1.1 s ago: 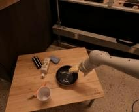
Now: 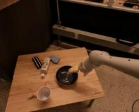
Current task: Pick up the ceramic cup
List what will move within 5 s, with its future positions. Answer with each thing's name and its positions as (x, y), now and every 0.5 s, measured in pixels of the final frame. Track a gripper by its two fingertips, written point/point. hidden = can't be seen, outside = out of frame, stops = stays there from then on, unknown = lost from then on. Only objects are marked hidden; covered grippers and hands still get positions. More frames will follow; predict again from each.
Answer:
robot's right gripper: (70, 71)/(83, 73) (70, 71)/(83, 73) (70, 71)/(83, 73) (67, 72)/(81, 73) (59, 77)/(76, 74) (50, 83)/(67, 77) (48, 87)/(64, 80) (45, 91)/(60, 83) (44, 92)/(59, 85) stops

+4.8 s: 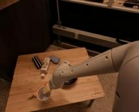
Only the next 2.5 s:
white ceramic cup: (44, 94) (44, 94) (45, 94) (47, 91) (51, 88) (54, 86)
robot's right gripper: (44, 92)/(59, 85) (44, 92)/(57, 86) (46, 91)/(55, 87) (48, 90)/(54, 88) (53, 87)/(54, 87) (59, 82)/(60, 82)

